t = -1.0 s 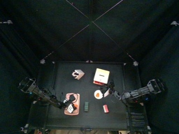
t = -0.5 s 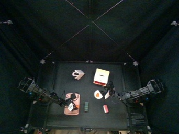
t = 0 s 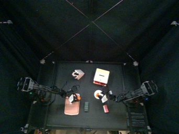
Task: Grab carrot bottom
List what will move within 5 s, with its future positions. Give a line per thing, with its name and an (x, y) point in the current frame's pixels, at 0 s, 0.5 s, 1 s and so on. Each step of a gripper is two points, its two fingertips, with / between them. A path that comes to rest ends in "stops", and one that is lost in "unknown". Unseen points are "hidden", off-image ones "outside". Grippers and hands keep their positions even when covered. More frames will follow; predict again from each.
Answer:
robot's right gripper: (98, 97)/(101, 93) (97, 97)/(101, 94) (96, 98)/(100, 96) (93, 96)/(97, 93) (94, 95)/(98, 92) (95, 95)/(99, 92) (93, 99)/(97, 96) (94, 99)/(97, 96) (95, 95)/(99, 93) stops

